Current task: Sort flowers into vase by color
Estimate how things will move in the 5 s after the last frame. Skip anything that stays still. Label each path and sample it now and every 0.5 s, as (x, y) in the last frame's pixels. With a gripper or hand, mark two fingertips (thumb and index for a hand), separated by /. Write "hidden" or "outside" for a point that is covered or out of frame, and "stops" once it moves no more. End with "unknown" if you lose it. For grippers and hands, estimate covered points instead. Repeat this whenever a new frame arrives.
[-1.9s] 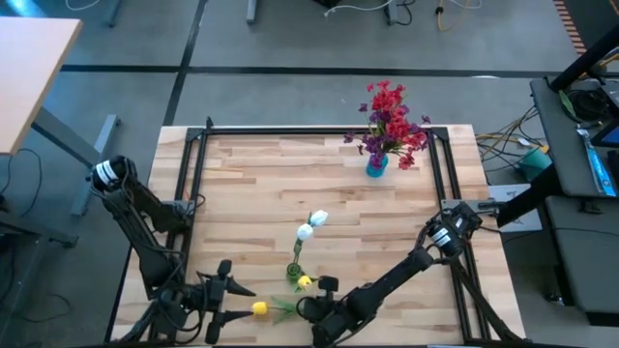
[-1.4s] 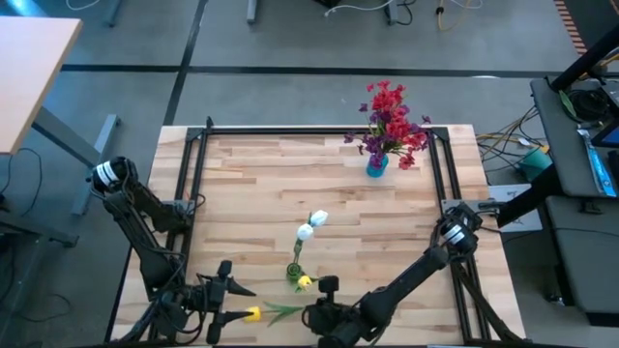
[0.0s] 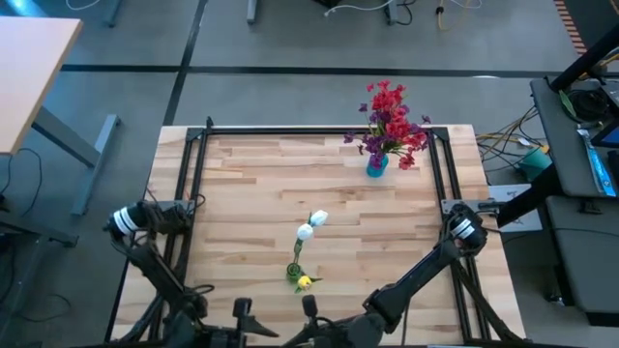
yellow tulip with green leaves: hidden hidden (263, 343) (258, 333) (269, 311) (280, 290) (290, 272) (292, 269) (288, 273) (280, 268) (281, 258)
robot's left gripper: (276, 341)/outside (282, 346)/outside (282, 346)/(282, 346) (276, 323)/(276, 323) (268, 295)/(268, 295) (281, 275)/(281, 275) (286, 268)/(286, 268) (287, 266)/(287, 266) (287, 263)/(287, 269) (286, 262)/(287, 269) (281, 261)/(283, 273)
robot's right gripper: outside outside (280, 346)/(279, 341) (288, 331)/(290, 313) outside/(313, 330) outside/(318, 333) stops

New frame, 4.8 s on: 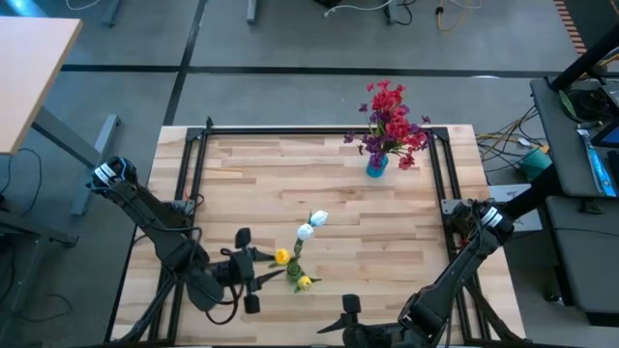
yellow tulip with green leaves: (284, 260) (277, 256) (292, 233) stops
passer-by's hand: outside outside outside outside outside outside outside outside outside (411, 16)/(404, 22) (478, 16)/(469, 23)
robot's left gripper: (284, 259)/(286, 269) (266, 270)/(266, 284) (236, 264)/(235, 279) (228, 285)/(225, 294) (237, 263)/(237, 263) (247, 230)/(247, 230) (243, 214)/(243, 214) (245, 197)/(245, 197) (246, 203)/(246, 203) stops
robot's right gripper: outside/(318, 333) outside/(319, 332) (344, 336)/(340, 314) (378, 286)/(374, 267) (385, 239)/(381, 221) (382, 228)/(378, 211) (395, 213)/(393, 198) (405, 203)/(404, 188) (396, 212)/(395, 198) (391, 213)/(391, 199) (391, 213)/(391, 199)

